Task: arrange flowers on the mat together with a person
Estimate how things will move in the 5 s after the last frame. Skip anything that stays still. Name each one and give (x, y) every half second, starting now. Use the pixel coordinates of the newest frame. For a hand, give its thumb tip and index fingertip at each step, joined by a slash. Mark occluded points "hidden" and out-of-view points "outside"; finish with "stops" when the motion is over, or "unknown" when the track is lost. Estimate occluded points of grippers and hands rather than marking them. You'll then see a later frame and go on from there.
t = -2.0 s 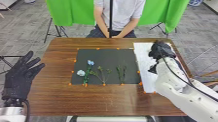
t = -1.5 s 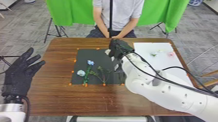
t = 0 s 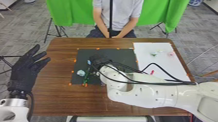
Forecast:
large white flower: (97, 73) (92, 76) stops
left black-gloved robot hand: (50, 59)/(46, 53) (50, 60)/(46, 54) (47, 61)/(43, 55) (43, 73)/(39, 67) (42, 74)/(36, 67) (41, 73)/(36, 66) (42, 72)/(37, 66) (43, 72)/(38, 66) (44, 73)/(38, 67) stops
right black-gloved robot hand: (95, 70)/(91, 65) (95, 67)/(89, 60) (94, 62)/(88, 52) (114, 55)/(105, 43) (136, 55)/(135, 47) (143, 61)/(145, 55) (143, 62)/(146, 56) (143, 62)/(145, 55) (142, 62)/(144, 55) stops
human hand on the left: (111, 37)/(111, 39) (111, 37)/(111, 39) (111, 37)/(111, 39) (111, 37)/(111, 39) (111, 37)/(111, 39) (111, 37)/(111, 39) (111, 37)/(111, 39) (111, 37)/(111, 39) (111, 37)/(111, 39) (113, 36)/(112, 39) (121, 35)/(119, 38)

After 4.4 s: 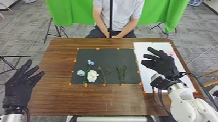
pale blue flower: hidden hidden hidden (135, 55) (119, 62) (108, 66) stops
right black-gloved robot hand: (141, 62)/(143, 56) (141, 63)/(143, 56) (140, 62)/(143, 56) (140, 62)/(142, 56) (140, 63)/(142, 56) (140, 63)/(142, 56) (141, 63)/(143, 56) (150, 64)/(151, 57) (163, 57)/(159, 48) (170, 54)/(165, 49) (171, 55)/(167, 50)
human hand on the left: (111, 37)/(111, 39) (120, 35)/(118, 38) (139, 40)/(140, 44) (142, 47)/(141, 51) (125, 56)/(118, 59) (131, 47)/(123, 50) (115, 36)/(114, 39) (111, 37)/(110, 40) stops

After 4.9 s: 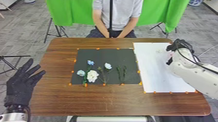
pink flower: (171, 54) hidden hidden hidden hidden (127, 54) (120, 62) (120, 63) stops
left black-gloved robot hand: (45, 72)/(40, 66) (46, 71)/(41, 65) (46, 70)/(41, 65) (46, 70)/(41, 64) (46, 70)/(40, 64) (46, 70)/(41, 64) (47, 70)/(42, 64) (47, 70)/(42, 64) (48, 71)/(43, 65) (49, 73)/(44, 67) (49, 72)/(45, 66)
right black-gloved robot hand: (171, 55)/(167, 50) (171, 55)/(167, 52) (171, 56)/(168, 53) (169, 55)/(167, 53) (159, 53)/(156, 51) (128, 56)/(126, 53) (123, 64)/(120, 60) (123, 63)/(119, 59) (122, 63)/(118, 57) (122, 65)/(119, 53) (140, 58)/(141, 51)
human hand on the left: (111, 37)/(111, 39) (111, 37)/(111, 39) (111, 37)/(111, 39) (111, 37)/(111, 39) (111, 37)/(111, 39) (111, 37)/(111, 39) (111, 37)/(111, 39) (111, 37)/(111, 39) (112, 36)/(111, 39) (116, 35)/(114, 38) (127, 35)/(124, 38)

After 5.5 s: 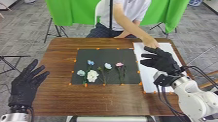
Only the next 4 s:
right black-gloved robot hand: (140, 62)/(141, 55) (140, 63)/(141, 56) (138, 63)/(139, 56) (137, 63)/(138, 56) stops
human hand on the left: (158, 46)/(156, 49) (143, 61)/(141, 64) (138, 53)/(136, 56) (122, 39)/(121, 42) (109, 36)/(108, 39) stops

